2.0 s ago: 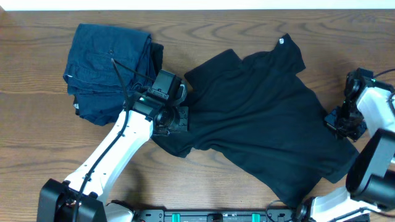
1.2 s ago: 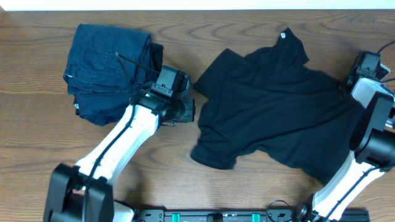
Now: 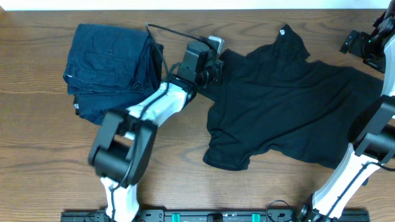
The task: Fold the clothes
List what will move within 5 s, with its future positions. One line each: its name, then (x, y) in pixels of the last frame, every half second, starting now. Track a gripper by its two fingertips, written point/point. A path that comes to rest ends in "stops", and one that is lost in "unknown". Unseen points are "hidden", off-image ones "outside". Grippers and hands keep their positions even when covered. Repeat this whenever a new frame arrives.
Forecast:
black t-shirt: (291, 107) (291, 107) (286, 107) (275, 107) stops
robot's left gripper: (223, 64)/(223, 64) (212, 81)/(213, 81) (194, 83)/(194, 83) (182, 81)/(183, 81) (190, 66)/(191, 66) (216, 54)/(217, 55) (230, 56)/(231, 56) (240, 61)/(240, 61) (239, 62)/(240, 62) (235, 59)/(236, 59) (236, 53)/(236, 54)

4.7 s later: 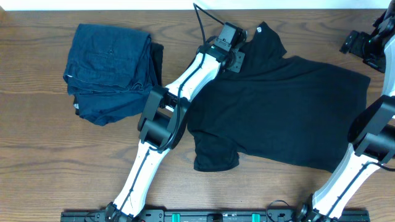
robot's left gripper: (235, 57)/(235, 58) (236, 53)/(237, 53) (230, 44)/(231, 45) (226, 39)/(232, 41) (200, 45)/(200, 45) (180, 87)/(181, 87) (189, 96)/(191, 96) (179, 94)/(181, 94) (178, 89)/(180, 89) (169, 77)/(173, 77) (166, 100)/(170, 100)
robot's right gripper: (344, 50)/(372, 64) (344, 50)/(372, 64) (344, 50)/(372, 64) (344, 50)/(372, 64) (344, 50)/(372, 64) (344, 50)/(372, 64) (344, 50)/(372, 64) (344, 50)/(372, 64) (344, 50)/(372, 64) (344, 50)/(372, 64) (335, 55)/(360, 70)

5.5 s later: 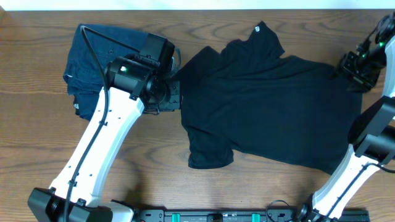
robot's left gripper: (167, 102)/(171, 102) (166, 108)/(170, 108) (165, 112)/(170, 112) (164, 115)/(170, 115) (164, 119)/(170, 119) (164, 118)/(170, 118) (163, 136)/(169, 136) (172, 153)/(185, 153) (185, 155)/(197, 157) (185, 159)/(198, 161) (185, 161)/(197, 162)
robot's right gripper: (331, 81)/(347, 91) (351, 103)/(361, 110) (331, 148)/(342, 161) (340, 163)/(348, 177) (338, 165)/(346, 180) (339, 163)/(345, 175) (343, 164)/(345, 168) (343, 164)/(345, 168) (344, 164)/(345, 167) (344, 164)/(346, 169) (343, 163)/(350, 177)

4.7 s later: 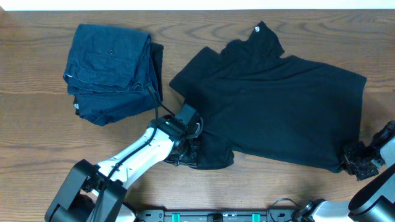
robot's left gripper: (185, 160)/(197, 162) (185, 160)/(197, 162) (187, 158)/(198, 160) (187, 158)/(198, 160) (187, 158)/(198, 160) (187, 158)/(198, 160) (187, 158)/(198, 160) (188, 158)/(197, 160) (186, 167)/(186, 167) (184, 152)/(185, 152) (197, 121)/(198, 121)
robot's right gripper: (343, 164)/(346, 169) (343, 163)/(351, 179) (343, 162)/(351, 177) (342, 162)/(350, 177) (343, 161)/(351, 178) (346, 161)/(353, 177) (345, 166)/(351, 180) (349, 171)/(349, 171) (345, 175)/(345, 175) (346, 170)/(346, 170) (353, 156)/(353, 156)

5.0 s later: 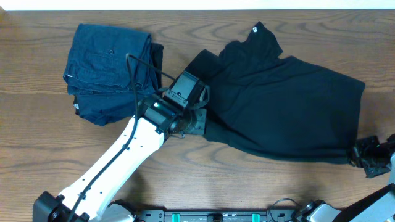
black t-shirt: (272, 102) (276, 96) (278, 94) (279, 94) (279, 94) (279, 93) (279, 93) (279, 93) (279, 93) (278, 93) (266, 95)
robot's left gripper: (197, 121)/(198, 121) (207, 100)/(208, 100) (213, 86)/(214, 86) (214, 80)/(214, 80) (206, 81)/(206, 81) (201, 78)/(202, 78) (201, 77)/(205, 77) (190, 76)/(210, 78) (175, 82)/(183, 82) (179, 95)/(184, 95) (172, 116)/(175, 116)
robot's right gripper: (353, 156)/(353, 156) (361, 146)/(361, 146) (360, 142)/(360, 142) (356, 132)/(356, 132) (357, 131)/(357, 131) (353, 128)/(353, 128) (353, 125)/(355, 129) (348, 109)/(360, 129) (331, 112)/(336, 118) (324, 129)/(328, 131) (329, 137)/(330, 138)

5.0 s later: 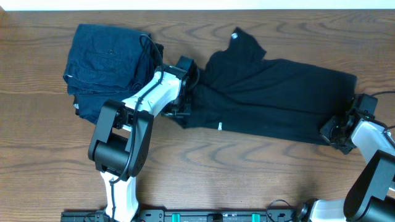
black t-shirt: (266, 95) (259, 98) (254, 101) (254, 101) (256, 100) (259, 99) (262, 97) stops
robot's left gripper: (172, 116)/(175, 116) (170, 115)/(171, 115) (171, 96)/(172, 95) (180, 102)/(180, 102) (197, 104)/(198, 104) (204, 110)/(205, 110) (205, 106)/(205, 106) (203, 108)/(204, 108) (200, 105)/(201, 105) (199, 106)/(200, 106) (200, 102)/(201, 102)
robot's right gripper: (329, 137)/(330, 138) (331, 129)/(332, 130) (287, 108)/(287, 108) (254, 116)/(254, 116) (252, 116)/(252, 116) (252, 116)/(252, 116) (252, 115)/(252, 115) (252, 113)/(252, 113) (259, 122)/(259, 122) (258, 116)/(258, 116) (255, 114)/(255, 114)

